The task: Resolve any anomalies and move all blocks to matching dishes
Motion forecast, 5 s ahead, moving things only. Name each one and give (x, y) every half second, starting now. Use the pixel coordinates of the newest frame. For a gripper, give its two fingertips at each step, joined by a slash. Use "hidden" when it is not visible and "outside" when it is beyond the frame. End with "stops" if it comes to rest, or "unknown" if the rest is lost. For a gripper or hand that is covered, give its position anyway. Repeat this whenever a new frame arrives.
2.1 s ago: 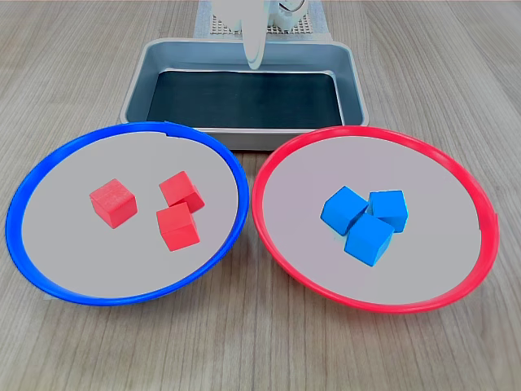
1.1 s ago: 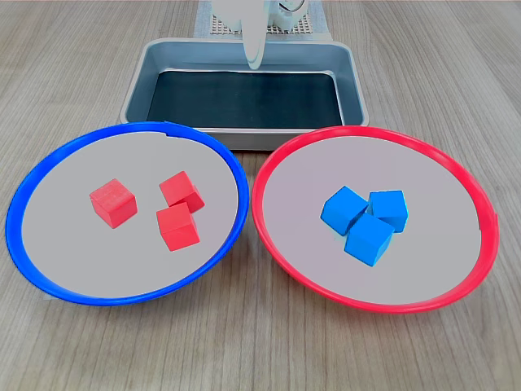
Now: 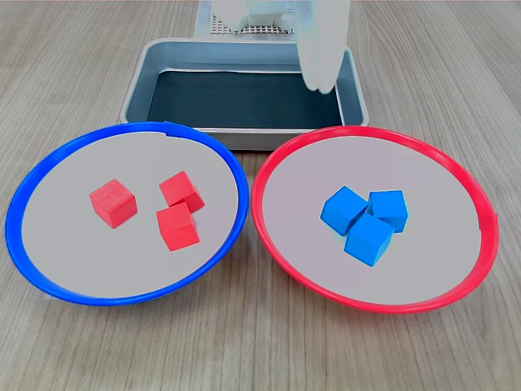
blue block: (388, 211) (388, 211) (385, 207) (381, 202) (215, 196) (120, 202) (134, 223) (140, 236) (133, 237) (126, 238) (126, 238)
blue block: (344, 210) (344, 210) (344, 210) (344, 210) (339, 214) stops
red block: (182, 193) (182, 193) (182, 193) (182, 193) (182, 193) (184, 193) (190, 193) (189, 190) (181, 182) (172, 174) (266, 199)
red block: (177, 226) (177, 226) (177, 226) (177, 226) (177, 226) (177, 227) (177, 228) (174, 229) (168, 230) (162, 231) (162, 231)
white robot gripper: (326, 92)/(313, 89) (395, 194)/(372, 170) (403, 219)/(381, 190) (394, 226)/(377, 195) (216, 221)/(218, 191) (122, 224)/(133, 189) (152, 237)/(159, 188) (174, 235)/(176, 183) (184, 212)/(179, 172) (194, 189)/(182, 161) (270, 193)/(243, 166)

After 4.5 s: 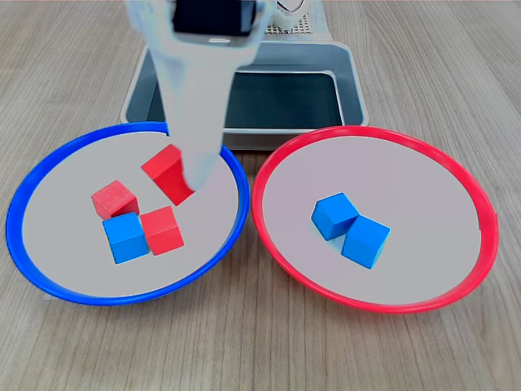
blue block: (335, 216) (335, 216) (335, 216) (334, 217) (331, 219) (331, 217) (332, 212) (271, 186) (196, 155) (119, 150) (161, 208)
blue block: (366, 242) (364, 244) (363, 247) (361, 250) (359, 253) (347, 260) stops
red block: (172, 174) (266, 199) (360, 223) (399, 235) stops
white robot gripper: (194, 189)/(182, 161) (270, 193)/(243, 166) (347, 196)/(303, 171) (374, 206)/(329, 180) (369, 219)/(332, 193) (357, 233)/(317, 196) (358, 230)/(323, 190) (290, 206)/(268, 172) (204, 177)/(198, 152) (126, 172)/(133, 149) (146, 187)/(149, 159)

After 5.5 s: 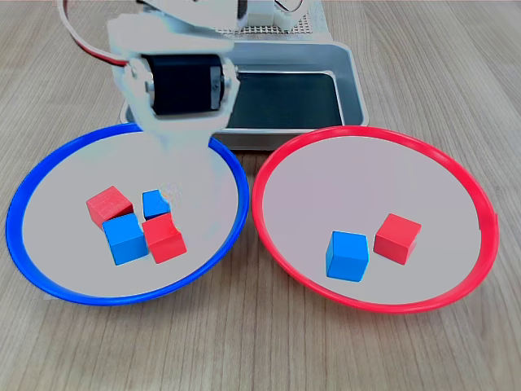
blue block: (125, 239) (125, 239) (122, 240) (111, 247) (104, 252) (108, 251) stops
blue block: (161, 208) (161, 208) (150, 209) (135, 215) (127, 219) stops
red block: (164, 238) (164, 239) (164, 239) (163, 239) (164, 233) (237, 191) (347, 162) (362, 218) (366, 229) (366, 229) hidden
red block: (110, 209) (110, 209) (108, 212) (97, 217) (89, 220) stops
white robot gripper: (184, 231)/(175, 189) (207, 251)/(194, 205) (195, 251)/(181, 206) (178, 254)/(168, 211) (166, 251)/(162, 215) (241, 208)/(229, 179) (360, 166)/(326, 138) (379, 191)/(330, 164) (363, 236)/(330, 195) (350, 267)/(332, 217) (352, 269)/(338, 224)

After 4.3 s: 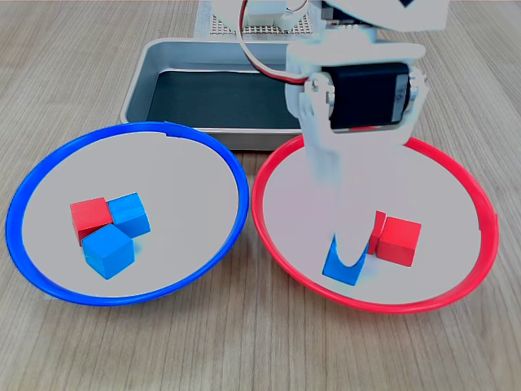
blue block: (108, 251) (108, 251) (108, 251) (108, 251) (108, 251) (108, 251) (109, 251) (112, 251) (116, 251) (123, 250) (147, 244)
blue block: (345, 258) (344, 254) (343, 249) (304, 235) (209, 208) (115, 181) (151, 204) (173, 218) stops
red block: (92, 221) (92, 221) (92, 221) (92, 221) (92, 221) (92, 221) (94, 221) (96, 222) (98, 225) (101, 228) (105, 234)
white robot gripper: (348, 266)/(330, 213) (351, 268)/(336, 221) (354, 271)/(342, 229) (316, 262)/(308, 225) (216, 236)/(216, 202) (116, 210)/(124, 179) (119, 196)/(128, 166) (113, 199)/(124, 166) (94, 227)/(108, 184) (84, 250)/(99, 200) (109, 255)/(113, 218)

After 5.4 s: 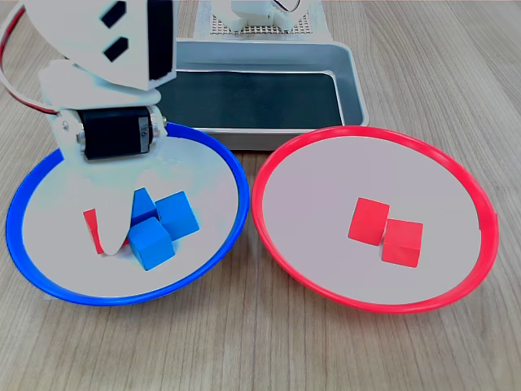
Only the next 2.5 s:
red block: (106, 230) (238, 140) (292, 184) (347, 228) (369, 245) (369, 245)
white robot gripper: (111, 254)/(115, 218) (250, 165)/(229, 137) (268, 131)/(254, 113) (286, 96)/(280, 89) (283, 77)/(280, 74) (265, 68)/(263, 66)

